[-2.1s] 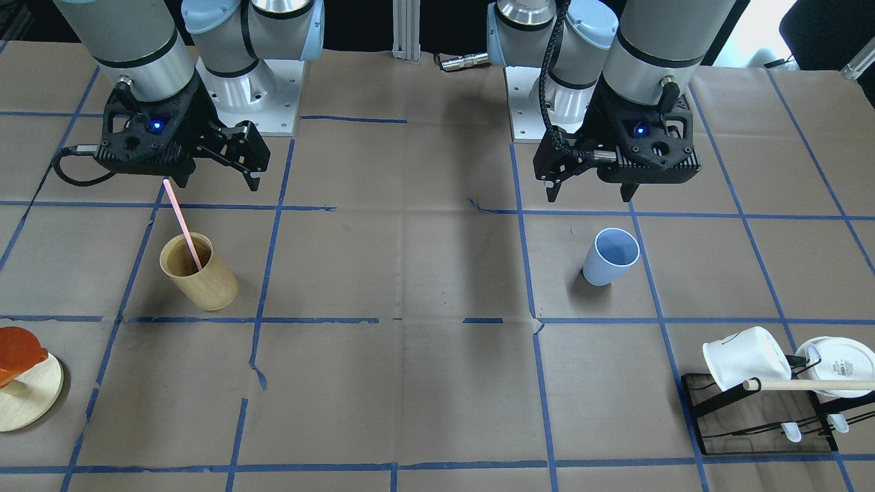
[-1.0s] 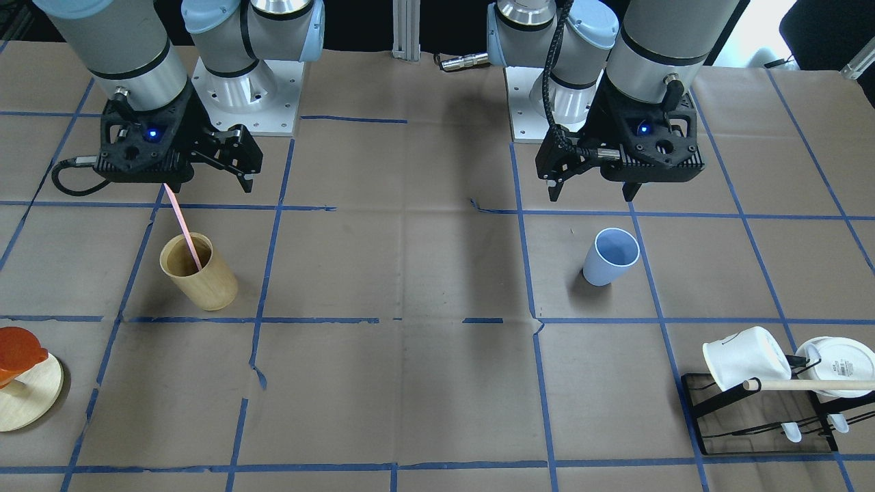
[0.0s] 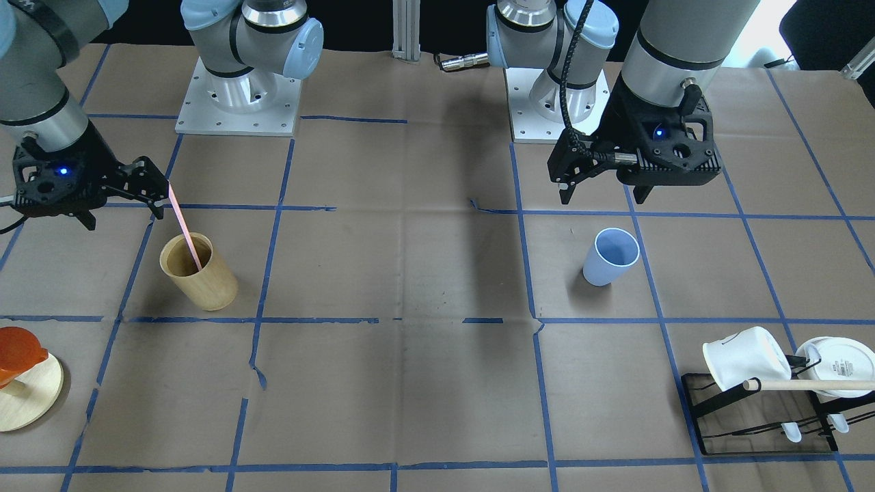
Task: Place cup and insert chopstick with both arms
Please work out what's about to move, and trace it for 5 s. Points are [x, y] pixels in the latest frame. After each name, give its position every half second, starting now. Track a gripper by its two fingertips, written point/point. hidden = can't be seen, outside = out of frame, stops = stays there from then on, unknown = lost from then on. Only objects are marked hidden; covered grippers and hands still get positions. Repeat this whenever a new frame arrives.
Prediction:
pink chopstick: [189, 239] [189, 239] [189, 239] [189, 239] [189, 239] [189, 239] [189, 239] [189, 239] [184, 237] [179, 235] [163, 214]
robot's right gripper: [160, 212]/[97, 220] [184, 203]/[122, 211] [204, 205]/[146, 219] [213, 209]/[156, 225] [213, 207]/[159, 222] [203, 206]/[165, 216] [195, 204]/[166, 210] [194, 205]/[167, 211] [185, 207]/[175, 209] [177, 207]/[172, 208] [156, 185]/[150, 186]

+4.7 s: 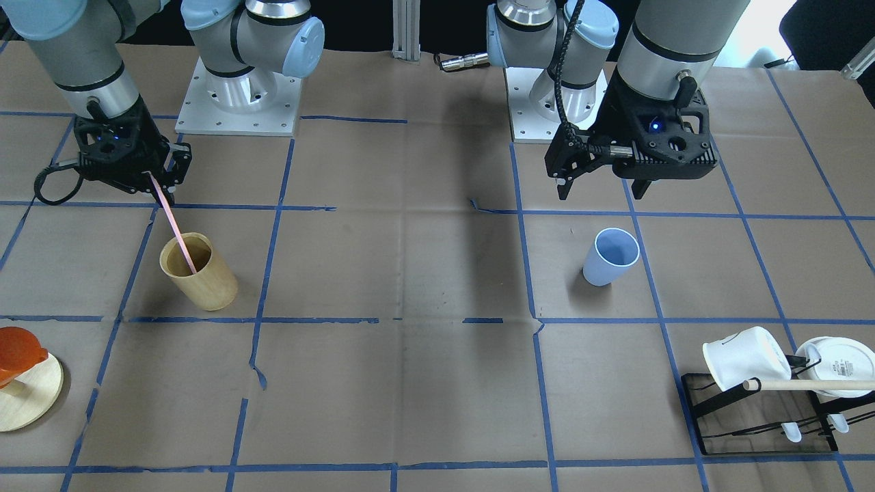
pink chopstick: [178, 234] [154, 203] [146, 181] [172, 178] [197, 176] [218, 177] [239, 178] [244, 185] [247, 189] [250, 192] [252, 195]
robot's left gripper: [632, 194]/[564, 194] [633, 197]/[566, 198] [636, 201]/[569, 202] [636, 202]/[569, 203] [636, 202]/[569, 203] [637, 202]/[570, 203] [625, 208]/[562, 208] [629, 222]/[573, 223] [624, 232]/[575, 230] [617, 241]/[571, 240] [610, 250]/[570, 248]
robot's right gripper: [171, 203]/[166, 204] [145, 168]/[140, 169] [127, 132]/[121, 133] [155, 132]/[149, 133] [188, 135]/[182, 136] [212, 138]/[206, 139] [235, 138]/[229, 139] [238, 144]/[233, 146] [243, 156]/[238, 157] stops

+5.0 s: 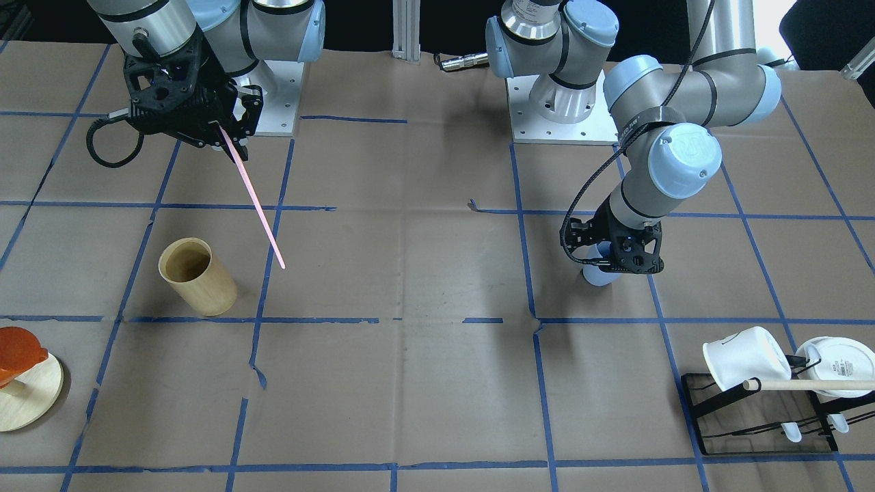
pink chopstick: [252, 195] [252, 195] [253, 201] [253, 207] [253, 212] [252, 214] [252, 215] [254, 214] [268, 201] [282, 188] [315, 201]
light blue cup: [610, 257] [607, 258] [600, 267] [549, 280] [488, 293] [440, 298] [406, 302] stops
robot's left gripper: [610, 250]/[570, 248] [595, 253]/[587, 252] [588, 257]/[587, 257] [532, 271]/[530, 271] [445, 288]/[443, 288] [399, 291]/[397, 291] [385, 293]/[382, 293] [392, 303]/[368, 301] [425, 282]/[371, 281] [517, 233]/[459, 235] [575, 185]/[513, 189]
robot's right gripper: [245, 157]/[240, 159] [245, 158]/[240, 159] [246, 162]/[240, 163] [245, 170]/[240, 171] [242, 175]/[237, 176] [243, 176]/[238, 177] [243, 178]/[237, 180] [242, 179]/[237, 180] [237, 172]/[231, 174] [271, 152]/[265, 153] [330, 150]/[325, 151]

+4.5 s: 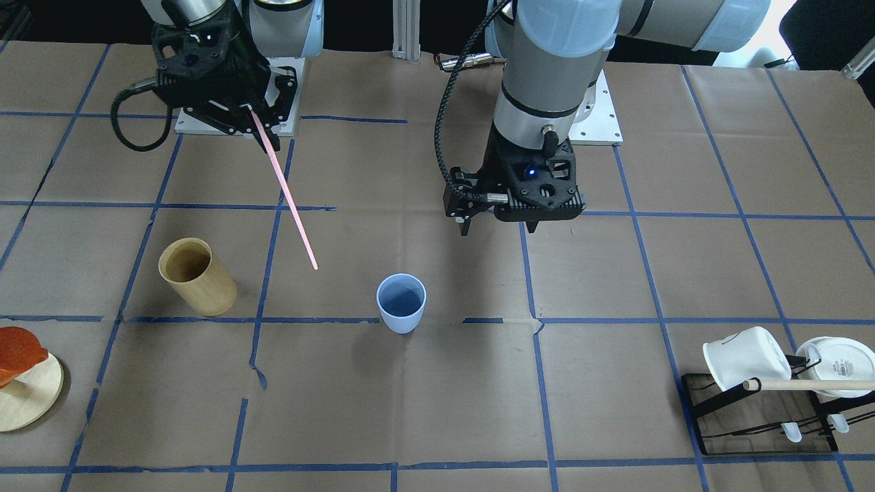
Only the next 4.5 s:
pink chopstick: [283, 187] [318, 202] [352, 217] [382, 234] [387, 261] [402, 275] stops
robot's left gripper: [524, 229]/[465, 232] [578, 182]/[516, 186] [588, 174]/[527, 178] stops
robot's right gripper: [276, 150]/[271, 151] [333, 151]/[328, 152] [363, 169]/[358, 170] [370, 190]/[365, 191] [371, 205]/[366, 206] [376, 213]/[367, 214] [393, 212]/[342, 220] [326, 206]/[263, 212] [274, 169]/[208, 168] [268, 161]/[203, 158]

